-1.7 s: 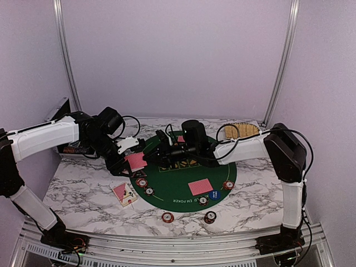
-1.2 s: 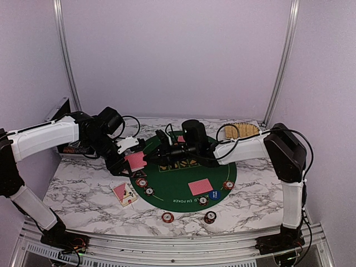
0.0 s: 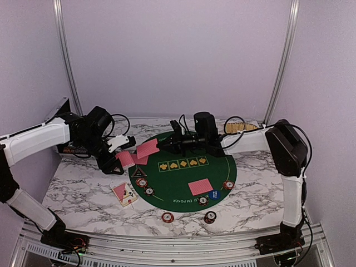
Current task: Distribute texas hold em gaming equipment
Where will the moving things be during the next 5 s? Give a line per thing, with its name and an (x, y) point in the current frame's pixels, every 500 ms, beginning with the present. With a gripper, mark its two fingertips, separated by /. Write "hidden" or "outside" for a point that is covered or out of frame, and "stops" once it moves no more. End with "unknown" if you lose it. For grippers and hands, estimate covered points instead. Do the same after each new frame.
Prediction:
red-backed playing card: (147, 149) (141, 155) (139, 157) stops
robot's right gripper: (158, 146)/(158, 146) (150, 153)/(150, 153) (145, 157)/(145, 157) (143, 158)/(147, 162) (147, 146)/(157, 155) (149, 150)/(160, 159) (134, 155)/(143, 164) (129, 160)/(138, 170) (122, 160)/(131, 170) (123, 161)/(130, 169) (131, 158)/(135, 164)

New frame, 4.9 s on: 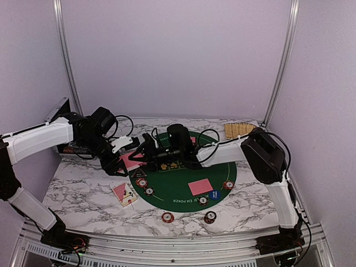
red-backed playing card: (131, 160) (136, 159) (144, 154) (160, 145) (178, 137) (187, 135) (187, 136) stops
robot's right gripper: (130, 158)/(135, 165) (137, 157)/(139, 160) (143, 155)/(143, 155) (166, 139)/(167, 139) (189, 123)/(189, 123) (188, 134)/(188, 134) (188, 134)/(188, 134) (190, 134)/(192, 135) (190, 133)/(196, 138) (192, 123)/(203, 130) (159, 149)/(171, 157)

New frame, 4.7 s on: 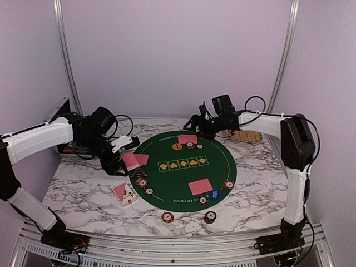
red-backed playing card: (130, 161) (131, 159) (131, 159) (132, 160) (133, 162) (134, 162) (135, 162) (139, 161) (150, 161) (180, 168) (191, 176)
robot's right gripper: (183, 129)/(196, 135) (144, 153)/(154, 161) (134, 162)/(142, 171) (130, 159)/(138, 169) (126, 163)/(133, 172) (131, 161)/(135, 168) (137, 162)/(140, 167) (142, 161)/(143, 163) (156, 157)/(156, 157) (189, 169)/(190, 169) (203, 178)/(203, 178)

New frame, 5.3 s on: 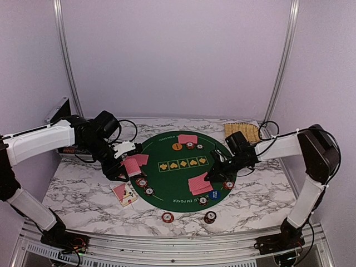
robot's right gripper: (205, 179)/(205, 179) (208, 180)/(214, 181) (198, 158)/(214, 163) (189, 153)/(206, 157) (171, 158)/(186, 164) (147, 156)/(160, 164) (141, 159)/(150, 168) (132, 160)/(141, 169) (125, 164)/(134, 172) (125, 164)/(132, 173) (133, 161)/(139, 168)

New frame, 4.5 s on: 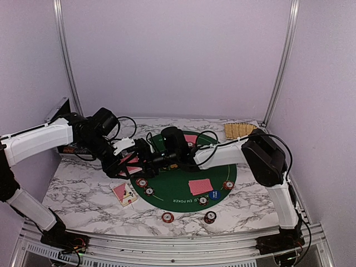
deck of red-backed cards: (132, 165) (132, 165) (132, 165) (131, 165) (131, 164) (131, 164) (129, 163) (128, 163) (126, 163) stops
red-backed black-suit playing card: (132, 164) (135, 163) (139, 162) (145, 159) (156, 155) (163, 156) (168, 150) (169, 146) hidden hidden hidden
robot's left gripper: (125, 167)/(129, 178) (125, 167)/(129, 178) (125, 167)/(129, 178) (124, 167)/(128, 178) (124, 167)/(128, 177) (123, 166)/(127, 177) (121, 166)/(125, 176) (121, 165)/(125, 176) (118, 165)/(123, 176) stops
robot's right gripper: (125, 164)/(132, 173) (134, 161)/(139, 168) (141, 162)/(143, 164) (148, 157)/(148, 158) (163, 151)/(163, 151) (167, 153)/(167, 153) (169, 148)/(169, 148) (168, 144)/(168, 144) (164, 164)/(164, 164) (163, 158)/(163, 158) (161, 167)/(161, 166)

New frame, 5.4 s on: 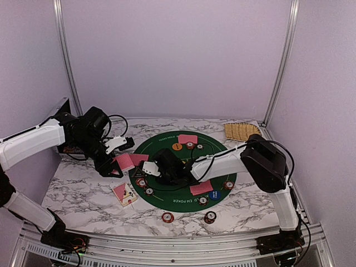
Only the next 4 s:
robot's left gripper: (117, 165)/(121, 176) (117, 165)/(122, 176) (118, 166)/(122, 176) (121, 166)/(125, 176) (122, 166)/(127, 175) stops
robot's right gripper: (159, 174)/(162, 163) (160, 170)/(169, 152) (161, 151)/(175, 140) (154, 147)/(168, 147) (146, 142)/(157, 150) (135, 154)/(145, 163) (131, 153)/(140, 163) (130, 160)/(139, 171) (127, 159)/(134, 171)

